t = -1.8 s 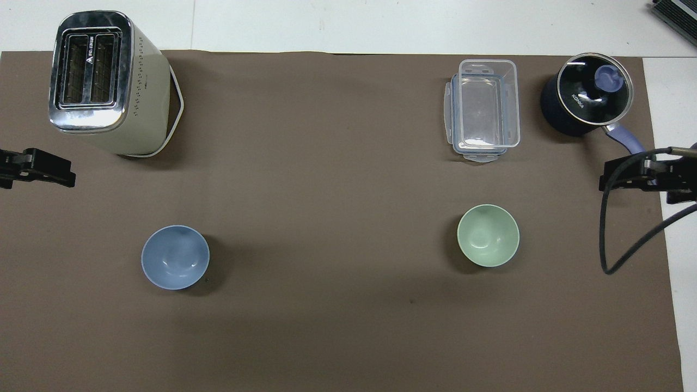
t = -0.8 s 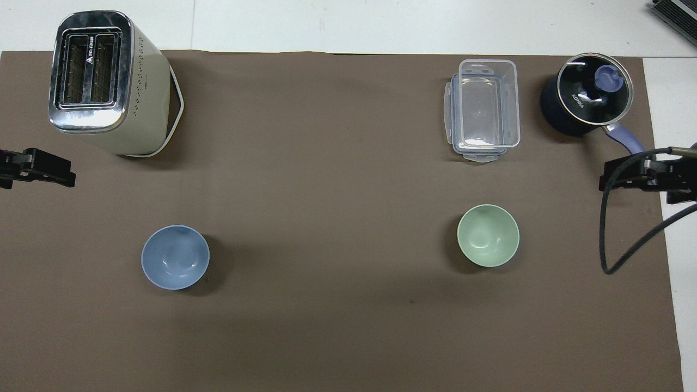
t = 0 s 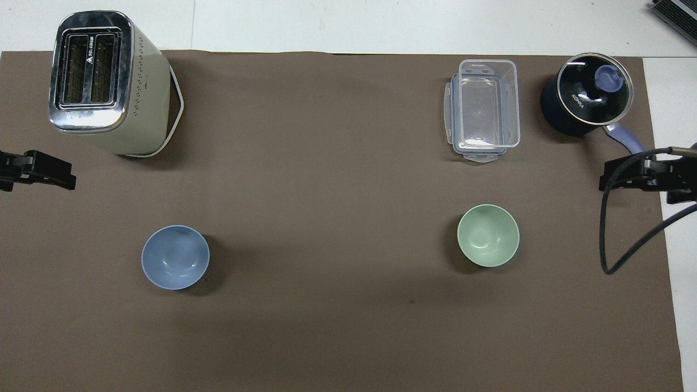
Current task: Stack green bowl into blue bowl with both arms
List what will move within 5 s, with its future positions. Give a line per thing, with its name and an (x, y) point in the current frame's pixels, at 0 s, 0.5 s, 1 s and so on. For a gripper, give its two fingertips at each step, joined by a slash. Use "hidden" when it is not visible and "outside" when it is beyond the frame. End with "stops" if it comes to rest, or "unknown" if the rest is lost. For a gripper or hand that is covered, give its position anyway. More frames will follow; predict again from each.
blue bowl: (175, 257) (175, 257) (175, 257) (175, 257) (175, 257) (177, 258) (176, 256) (187, 251) (229, 249) (284, 257) (316, 263)
robot's left gripper: (65, 181)/(5, 183) (87, 207)/(32, 209) (118, 235)/(69, 237) (147, 251)/(104, 255) (164, 261)/(124, 264) (164, 263)/(143, 264) (154, 260)/(152, 260) (145, 245)/(143, 245) (202, 246)/(200, 246) (262, 256)/(259, 256) (296, 263)/(294, 263)

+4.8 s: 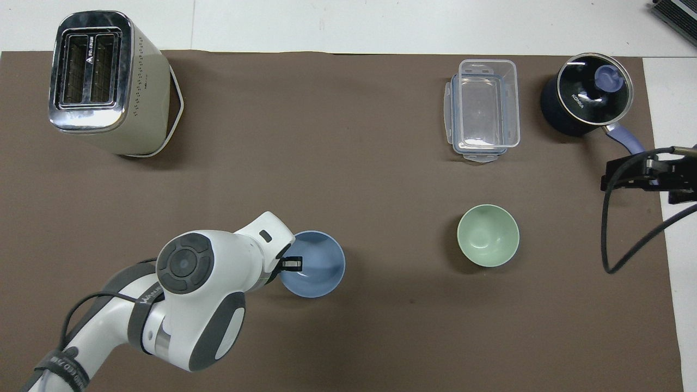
robot's left gripper: (284, 260)/(282, 260) (303, 263)/(292, 263) (303, 245)/(263, 247) (242, 194)/(201, 204) (161, 186)/(113, 183) (110, 182)/(53, 177) (107, 181)/(50, 177) (107, 181)/(50, 177) (107, 181)/(50, 177) (107, 184)/(50, 179) (95, 191)/(35, 186)
robot's right gripper: (672, 195)/(607, 183) (672, 195)/(607, 183) (672, 195)/(607, 183) (672, 194)/(607, 183) (671, 188)/(607, 177) (656, 182)/(595, 172) (604, 182)/(553, 175) (553, 207)/(511, 202) (535, 221)/(497, 217) (530, 229)/(493, 227) (528, 232)/(494, 233)

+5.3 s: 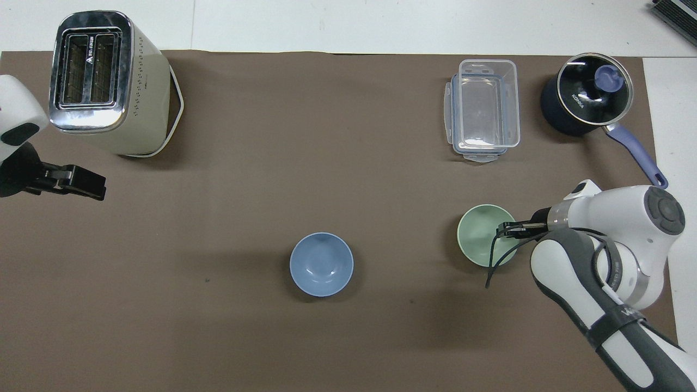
green bowl: (488, 235) (477, 229) (413, 240) (361, 256) (336, 268) (327, 267) (324, 266) stops
robot's right gripper: (513, 232)/(498, 232) (499, 230)/(498, 230) (441, 238)/(440, 238) (388, 259)/(386, 259) (367, 268)/(365, 268) (358, 267)/(356, 267) (357, 267)/(355, 267) (356, 266)/(353, 266) (358, 267)/(338, 266) (360, 258)/(339, 257) (453, 228)/(417, 223)

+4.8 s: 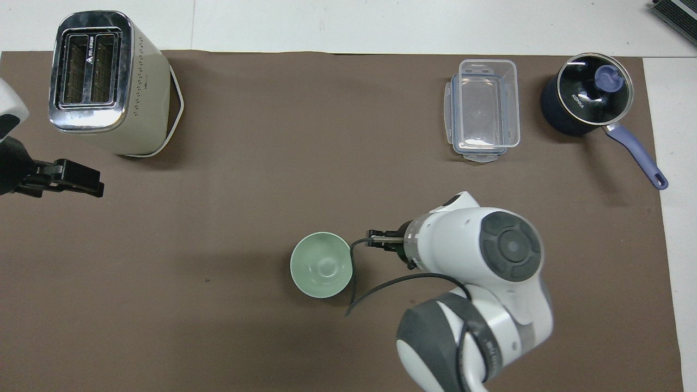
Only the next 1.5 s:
robot's right gripper: (402, 243)/(376, 240) (531, 207)/(484, 201) (651, 198)/(589, 187) (656, 180)/(592, 170)

